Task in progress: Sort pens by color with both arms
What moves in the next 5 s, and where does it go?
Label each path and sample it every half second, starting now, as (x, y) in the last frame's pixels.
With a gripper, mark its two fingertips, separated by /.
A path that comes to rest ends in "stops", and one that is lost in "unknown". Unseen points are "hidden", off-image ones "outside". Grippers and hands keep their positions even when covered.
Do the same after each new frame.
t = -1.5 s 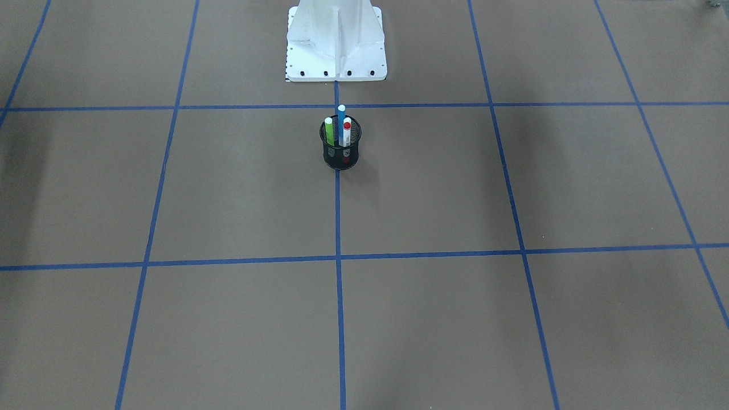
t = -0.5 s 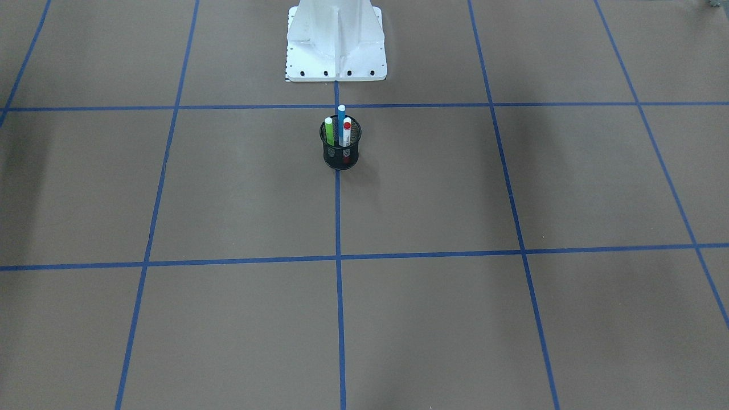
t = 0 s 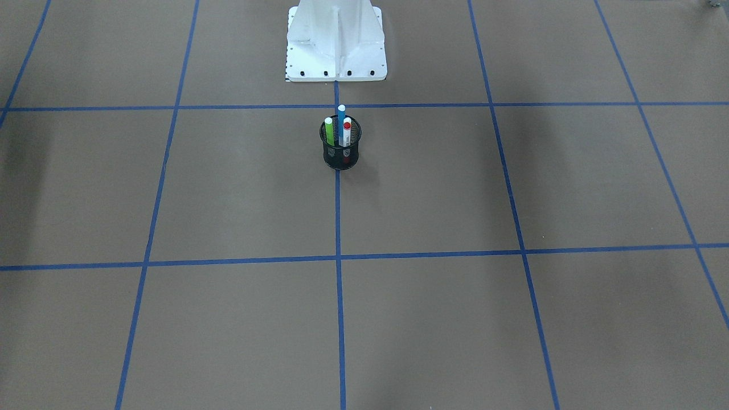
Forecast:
robot's right gripper: outside outside outside outside outside outside outside outside (111, 168)/(60, 172) (204, 127)/(157, 133) (267, 89)/(223, 97)

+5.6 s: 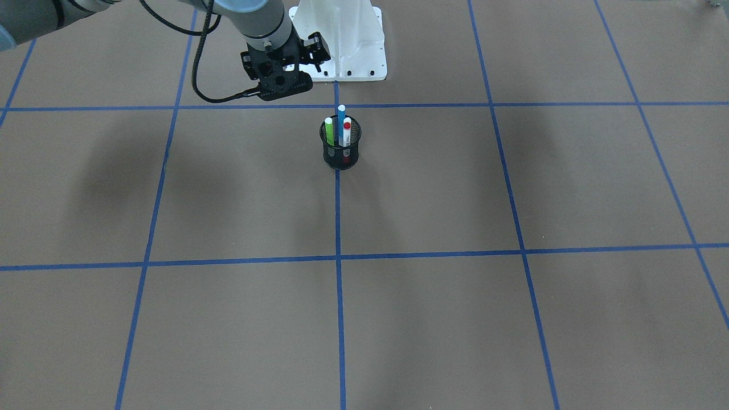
robot's right gripper: (316, 68)/(274, 79) (348, 74)/(306, 83) (356, 84)/(316, 92) (359, 88)/(322, 95) (357, 95)/(326, 100) (354, 102)/(327, 105) (353, 107)/(327, 108) (355, 107)/(331, 109) (352, 109)/(332, 110) (351, 111)/(331, 112) (347, 113)/(335, 114)

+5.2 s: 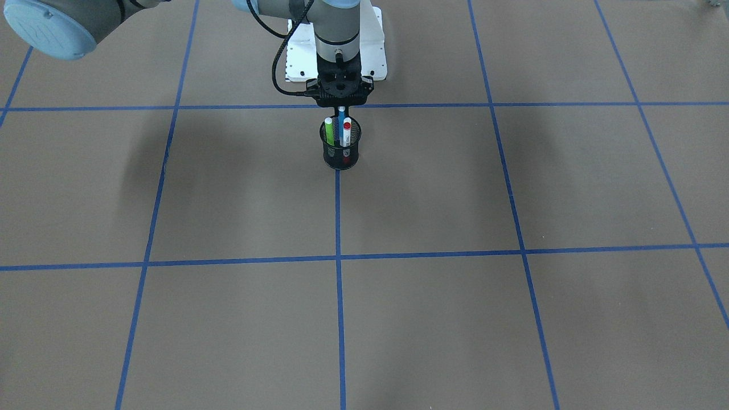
blue pen: (341, 133) (342, 121) (342, 108) (330, 87) (325, 73) (310, 83) (275, 137) (251, 200) (247, 250) (260, 260) (273, 262)
robot's right gripper: (345, 113)/(338, 114) (348, 110)/(340, 111) (345, 97)/(337, 98) (334, 78)/(325, 79) (326, 59)/(317, 59) (317, 61)/(307, 62) (270, 129)/(259, 128) (243, 199)/(233, 197) (262, 239)/(253, 238) (269, 242)/(260, 241) (278, 244)/(270, 244)

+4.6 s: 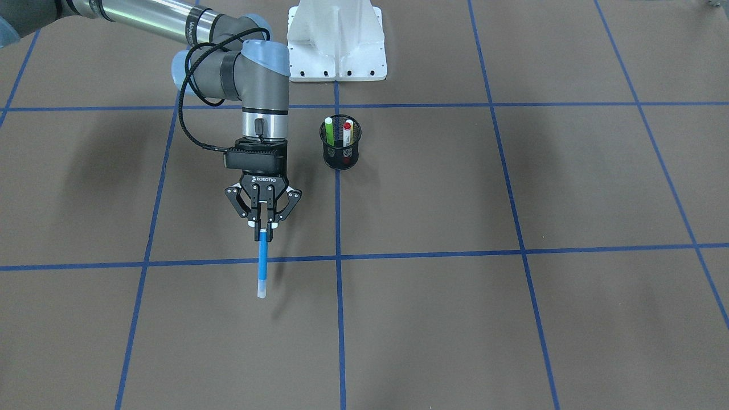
blue pen: (263, 263) (276, 262) (285, 262) (292, 262) (298, 262) stops
robot's left gripper: outside outside outside outside outside outside/(728, 207) (612, 199)/(564, 202) (479, 165)/(434, 169) (399, 139)/(355, 142) (371, 129)/(331, 132) (364, 133)/(336, 135)
robot's right gripper: (271, 242)/(262, 242) (283, 242)/(274, 242) (288, 239)/(280, 239) (293, 240)/(280, 239) (313, 236)/(273, 238) (286, 231)/(234, 237) (227, 224)/(170, 228) (179, 210)/(123, 212) (183, 202)/(129, 205) (200, 196)/(147, 200) (203, 194)/(151, 198)

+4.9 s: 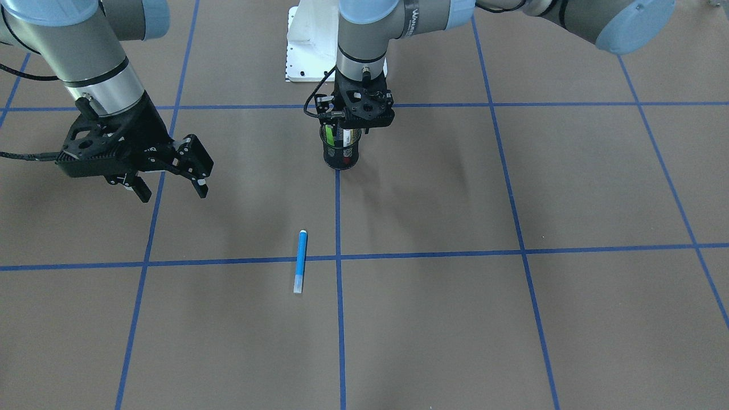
red and white marker: (346, 141) (346, 141) (346, 141) (346, 141) (346, 140) (348, 136) (354, 124) (361, 113) (354, 148) (347, 187) (340, 222)
robot's left gripper: (364, 132)/(336, 134) (362, 133)/(337, 135) (357, 131)/(336, 132) (355, 130)/(338, 131) (351, 131)/(343, 131) (353, 123)/(345, 124) (359, 102)/(351, 103) (367, 99)/(358, 100) (370, 127)/(360, 128) (360, 180)/(351, 181) (344, 200)/(335, 201)

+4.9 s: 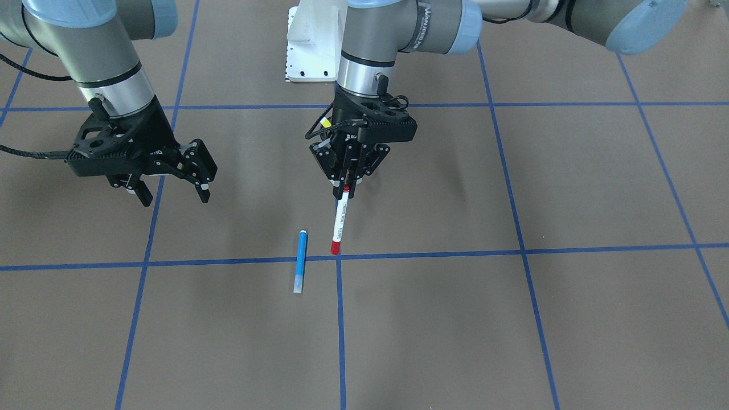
red and white marker: (341, 220) (337, 234) (333, 249) (329, 259) (325, 269) stops
robot's left gripper: (347, 197)/(339, 198) (339, 214)/(331, 215) (340, 229)/(333, 230) (329, 237)/(321, 238) (329, 248)/(321, 249) (335, 255)/(327, 256) (344, 248)/(314, 250) (367, 219)/(319, 222) (445, 227)/(395, 232) (496, 234)/(447, 239) (507, 235)/(458, 239)
robot's right gripper: (204, 199)/(151, 203) (208, 200)/(155, 203) (212, 201)/(159, 204) (213, 201)/(160, 204) (214, 202)/(161, 205) (216, 202)/(163, 205) (216, 202)/(164, 205) (227, 198)/(174, 203) (282, 174)/(230, 184) (332, 131)/(287, 147) (345, 115)/(305, 132)

